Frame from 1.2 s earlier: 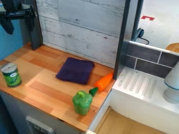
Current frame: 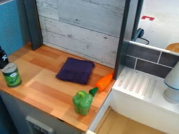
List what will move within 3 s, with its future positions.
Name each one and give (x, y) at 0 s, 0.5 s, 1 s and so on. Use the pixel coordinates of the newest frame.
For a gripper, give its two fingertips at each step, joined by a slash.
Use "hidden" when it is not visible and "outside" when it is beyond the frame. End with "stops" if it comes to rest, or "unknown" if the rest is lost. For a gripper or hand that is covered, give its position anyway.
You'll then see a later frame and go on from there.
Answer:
green tin can: (11, 75) (13, 74) (16, 72) (26, 65) (43, 54) (51, 51) (51, 51)
black robot gripper: outside outside (3, 79)/(17, 84) (14, 73)/(28, 78) (33, 64)/(45, 68) (34, 58)/(47, 62) (14, 51)/(30, 53)

